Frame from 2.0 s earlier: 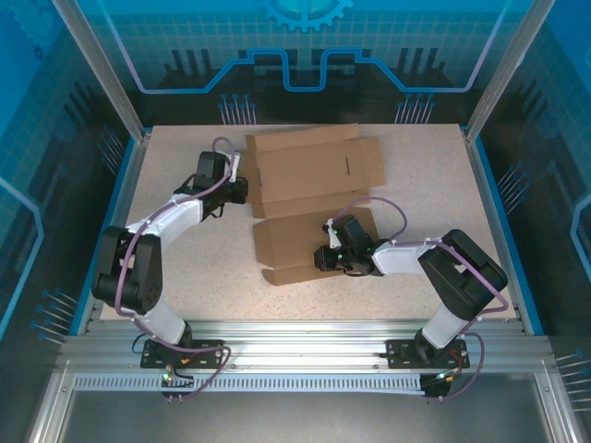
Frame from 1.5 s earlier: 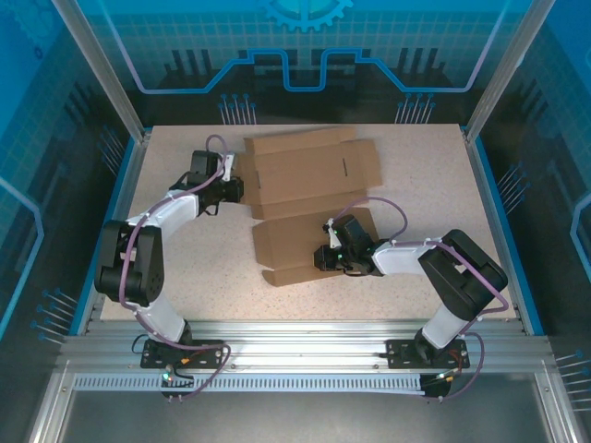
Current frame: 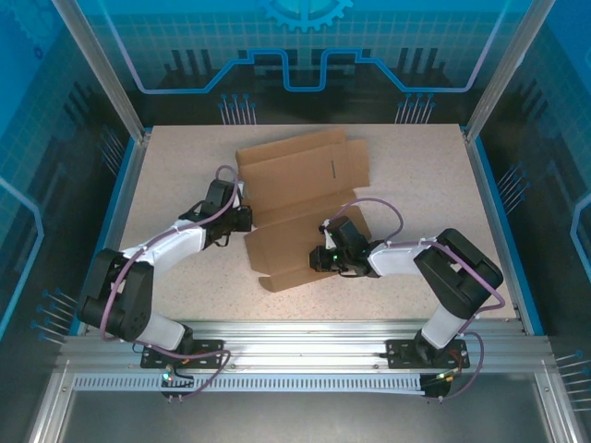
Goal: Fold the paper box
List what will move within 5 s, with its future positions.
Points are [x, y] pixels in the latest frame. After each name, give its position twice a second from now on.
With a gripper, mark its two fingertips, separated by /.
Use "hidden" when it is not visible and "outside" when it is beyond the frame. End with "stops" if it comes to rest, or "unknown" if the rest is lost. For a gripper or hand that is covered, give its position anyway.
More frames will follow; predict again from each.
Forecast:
robot's left gripper: [245, 216]/[248, 216] [248, 227]/[251, 227] [248, 235]/[250, 235] [243, 231]/[249, 230] [223, 198]/[237, 195] [215, 181]/[230, 177] [213, 182]/[229, 177] [215, 185]/[230, 179] [226, 178]/[233, 174] [229, 178]/[234, 175] [235, 178]/[236, 177]

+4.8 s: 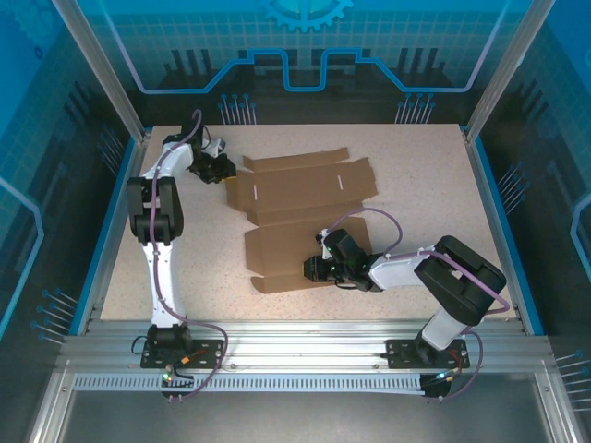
brown cardboard box: [303, 218] [305, 217] [309, 218] [313, 219] [317, 220] [318, 220] [319, 220] [319, 221] [318, 226] stops
robot's left gripper: [232, 178]/[235, 176] [237, 178]/[237, 177] [243, 173]/[243, 173] [248, 170]/[248, 170] [253, 169]/[254, 169] [256, 167]/[257, 167] [262, 167]/[263, 168] [260, 173]/[262, 174] [259, 190]/[261, 190] [260, 195]/[262, 196] [254, 204]/[256, 204]
robot's right gripper: [304, 269]/[308, 269] [304, 271]/[307, 271] [304, 270]/[307, 270] [298, 267]/[301, 266] [299, 269]/[302, 268] [296, 273]/[299, 272] [292, 269]/[294, 269] stops

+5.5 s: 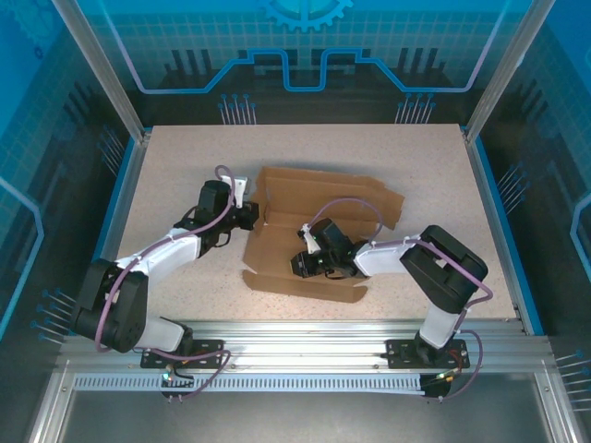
robot's right gripper: [292, 267]/[295, 266] [288, 250]/[293, 248] [273, 182]/[286, 173] [278, 153]/[286, 150] [277, 152]/[286, 149] [278, 162]/[286, 159] [277, 165]/[285, 162] [278, 172]/[285, 169] [280, 178]/[288, 174] [278, 178]/[288, 174] [272, 174]/[282, 170]

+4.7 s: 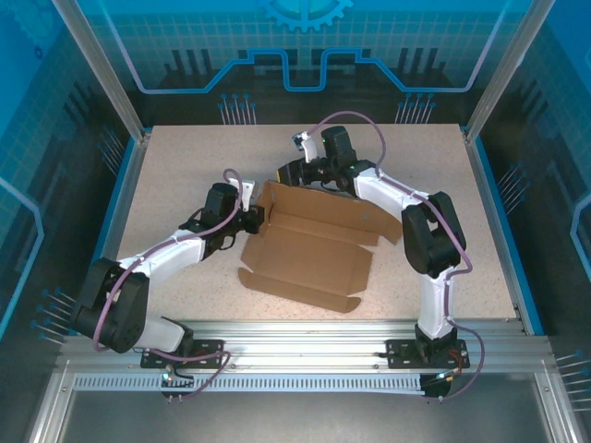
robot's left gripper: [261, 211]/[263, 211] [262, 211]/[263, 211] [262, 212]/[263, 212] [262, 212]/[263, 212] [262, 213]/[264, 213] [262, 213]/[263, 214] [261, 214]/[263, 214] [261, 208]/[267, 210] [247, 201]/[258, 203] [243, 212]/[255, 214] [255, 214]/[267, 217]
robot's right gripper: [276, 175]/[286, 171] [271, 177]/[281, 172] [267, 179]/[278, 174] [264, 180]/[275, 174] [263, 183]/[275, 174] stops

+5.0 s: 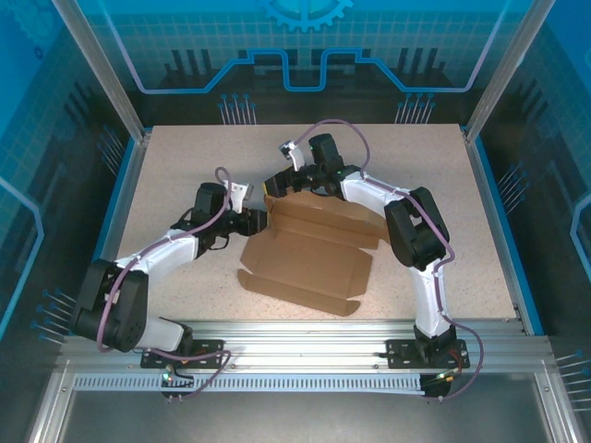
robot's left gripper: [255, 214]/[267, 216] [262, 210]/[274, 213] [267, 202]/[278, 206] [276, 197]/[284, 200] [277, 195]/[280, 196] [277, 194]/[280, 196] [270, 197]/[274, 198] [255, 203]/[260, 204] [254, 213]/[262, 214] [253, 227]/[272, 230] [286, 244]/[317, 252]
robot's right gripper: [263, 187]/[278, 178] [263, 187]/[277, 179] [268, 184]/[281, 178] [274, 179]/[286, 175] [275, 178]/[286, 174] [276, 177]/[290, 173] [291, 154]/[306, 154] [341, 171]/[360, 170] [358, 195]/[377, 196] [366, 225]/[384, 227] [356, 241]/[378, 245]

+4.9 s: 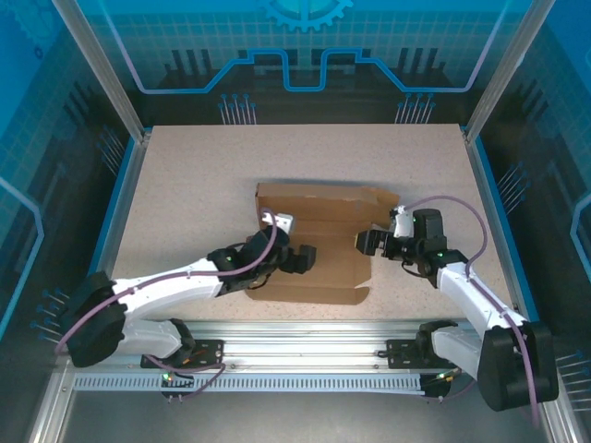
robot's left gripper: [279, 241]/[310, 249] [304, 250]/[335, 258] [305, 254]/[336, 260] [304, 260]/[334, 264] [303, 264]/[333, 264] [307, 262]/[336, 260] [310, 261]/[338, 258] [311, 260]/[339, 256] [303, 261]/[332, 258] [307, 255]/[336, 254] [309, 256]/[338, 255]
robot's right gripper: [357, 239]/[379, 242] [354, 240]/[375, 244] [353, 239]/[374, 243] [353, 239]/[374, 243] [352, 239]/[374, 244] [352, 239]/[374, 245] [351, 238]/[373, 244] [351, 236]/[373, 243] [351, 226]/[373, 233] [353, 220]/[375, 226] [351, 220]/[372, 229]

